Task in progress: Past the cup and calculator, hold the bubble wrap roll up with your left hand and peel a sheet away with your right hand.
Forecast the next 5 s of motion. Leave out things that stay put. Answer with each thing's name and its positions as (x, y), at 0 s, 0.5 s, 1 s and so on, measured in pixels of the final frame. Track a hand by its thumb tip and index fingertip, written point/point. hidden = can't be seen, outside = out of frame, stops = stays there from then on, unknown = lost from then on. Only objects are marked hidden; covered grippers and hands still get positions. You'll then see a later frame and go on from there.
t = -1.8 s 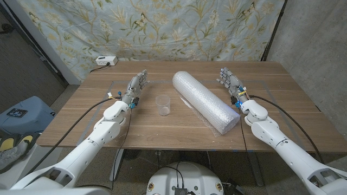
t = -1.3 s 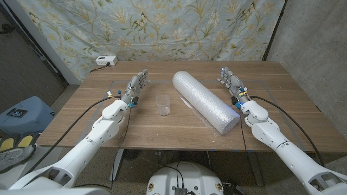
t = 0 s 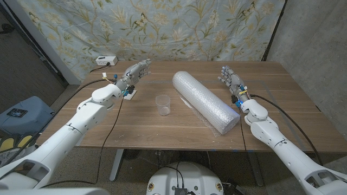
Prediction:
left hand: (151, 72)/(150, 60) (159, 70)/(158, 58) (167, 67)/(166, 56) (175, 65)/(173, 54) (178, 66)/(178, 55) (182, 68)/(182, 56) (184, 70)/(187, 58) (186, 72)/(191, 60) (187, 75)/(193, 63) (188, 78)/(196, 66) (189, 80)/(199, 68)
right hand: (218, 77)/(226, 66) (219, 76)/(227, 65) (221, 74)/(229, 64) (222, 73)/(230, 62) (223, 71)/(230, 60) (223, 70)/(230, 59) (223, 69)/(231, 58) (225, 69)/(232, 58) (227, 69)/(234, 58) (228, 69)/(235, 57) (229, 68)/(237, 57)

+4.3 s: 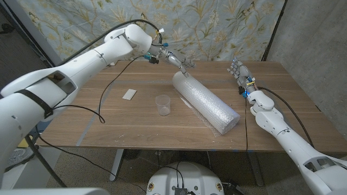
left hand: (188, 77)/(195, 65) (189, 79)/(197, 67) (190, 81)/(200, 70) (192, 84)/(204, 73) (192, 87)/(205, 76) (192, 89)/(207, 79) (192, 91)/(209, 81) (192, 92)/(211, 82) (195, 94)/(213, 84) (195, 97)/(214, 87) (196, 100)/(214, 90)
right hand: (227, 69)/(235, 57) (229, 68)/(236, 57) (230, 67)/(238, 56) (233, 67)/(240, 56) (235, 68)/(242, 57) (237, 68)/(244, 58) (238, 70)/(246, 60) (239, 71)/(248, 61) (240, 72)/(249, 61) stops

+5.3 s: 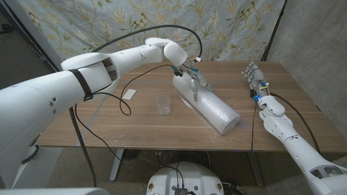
bubble wrap roll: (205, 102) (205, 102) (204, 101) (203, 101) (200, 101) (198, 99) (196, 96) (195, 92) (195, 88) (195, 82) (199, 75)
left hand: (196, 101)/(214, 92) (195, 102)/(213, 93) (194, 102)/(211, 93) (193, 102)/(209, 94) (192, 102)/(207, 93) (191, 100)/(205, 91) (190, 97)/(204, 88) (190, 93)/(203, 83) (190, 89)/(202, 78) (191, 84)/(202, 73) (195, 77)/(203, 66)

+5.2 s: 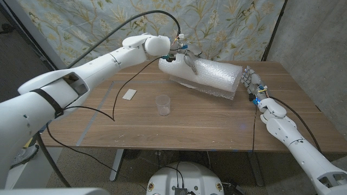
bubble wrap roll: (201, 72) (204, 64) (208, 59) (210, 53) (211, 49) (210, 46) (208, 45) (207, 47) (206, 53) (207, 59) (206, 63)
left hand: (196, 74)/(203, 62) (201, 69)/(204, 56) (205, 64)/(205, 51) (208, 59)/(205, 47) (209, 53)/(205, 43) (208, 49)/(203, 41) (207, 47)/(202, 41) (205, 46)/(202, 43) (204, 49)/(202, 47) (202, 54)/(202, 53) (201, 57)/(202, 56)

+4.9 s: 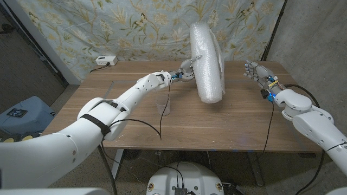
bubble wrap roll: (207, 63) (206, 66) (205, 69) (204, 71) (203, 71) (203, 72) (204, 73) stops
left hand: (201, 56)/(202, 56) (201, 58)/(202, 58) (200, 62)/(201, 62) (199, 62)/(200, 63) (199, 63)/(200, 64) (198, 64)/(200, 65) (199, 64)/(200, 65) stops
right hand: (244, 74)/(247, 61) (243, 72)/(245, 60) (241, 64)/(240, 55) (237, 62)/(234, 55) (226, 63)/(227, 58) (219, 64)/(222, 60) (216, 64)/(219, 61) (212, 65)/(216, 61) (206, 65)/(214, 62) (204, 65)/(213, 63) (204, 65)/(212, 64)

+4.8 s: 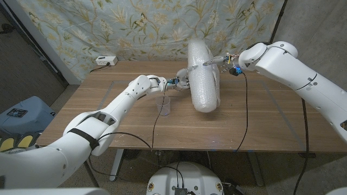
bubble wrap roll: (203, 75) (204, 76) (204, 76) (203, 75) (204, 74) (206, 74) (207, 73) (208, 73) (210, 73) stops
right hand: (203, 64)/(212, 63) (204, 65)/(213, 65) (206, 65)/(215, 65) (212, 66)/(219, 66) (215, 67)/(221, 68) (217, 69)/(221, 71) (219, 70)/(222, 73) (222, 74)/(224, 77) (226, 78)/(227, 80) (226, 79)/(227, 80) (228, 79)/(230, 80)

